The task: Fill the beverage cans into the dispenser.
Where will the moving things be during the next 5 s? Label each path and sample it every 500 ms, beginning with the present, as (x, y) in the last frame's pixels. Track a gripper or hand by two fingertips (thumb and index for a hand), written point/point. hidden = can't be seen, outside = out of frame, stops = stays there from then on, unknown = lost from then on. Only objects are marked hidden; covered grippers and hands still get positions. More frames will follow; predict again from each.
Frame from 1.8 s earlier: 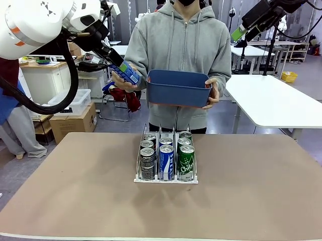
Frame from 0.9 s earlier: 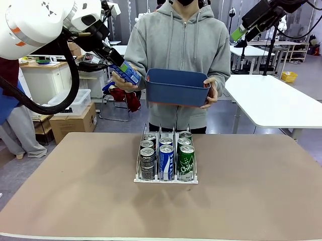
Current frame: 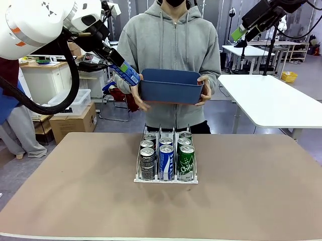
blue beverage can: (124, 72) (124, 74) (113, 96) (115, 122) (121, 136) (131, 142) (145, 152) (160, 161) (162, 163) (161, 163) (159, 160)
blue plastic bin: (172, 86) (178, 86) stops
hand on the left: (142, 78)/(149, 107) (147, 76)/(149, 97) (151, 77)/(154, 94) stops
hand on the right: (197, 80)/(201, 96) (203, 79)/(206, 95) stops
robot's left gripper: (125, 70)/(117, 66) (125, 72)/(116, 68) (117, 92)/(106, 88) (120, 123)/(108, 118) (119, 129)/(108, 124) (125, 134)/(112, 128) (151, 153)/(138, 144) (166, 162)/(155, 153) (167, 162)/(156, 152) (166, 163)/(155, 153) (163, 163)/(152, 153)

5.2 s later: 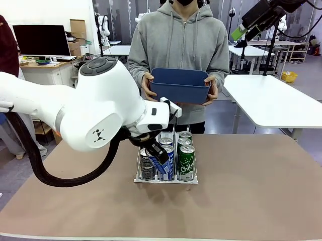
blue beverage can: (158, 159) (159, 158) (164, 160) (164, 161) (165, 161) (168, 160) (168, 158) (167, 160) (166, 163) stops
blue beverage can: (166, 163) (166, 163) (170, 159) (170, 158) (169, 158) (169, 154) stops
robot's left gripper: (163, 162)/(153, 152) (164, 161)/(154, 151) (168, 160)/(157, 151) (168, 162)/(157, 153) (169, 163)/(158, 154) (173, 160)/(162, 153) (174, 157)/(163, 150) (173, 160)/(162, 153) (172, 162)/(160, 156) (174, 163)/(160, 156) (177, 155)/(157, 145)

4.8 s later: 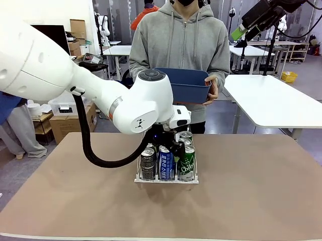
robot's left gripper: (177, 161)/(158, 151) (177, 150)/(157, 140) (177, 152)/(157, 142) (177, 152)/(157, 142) (170, 133)/(151, 125) (131, 105)/(117, 98) (115, 73)/(103, 66) (117, 76)/(105, 69) (114, 54)/(103, 49) (110, 31)/(98, 26) (110, 29)/(98, 25)

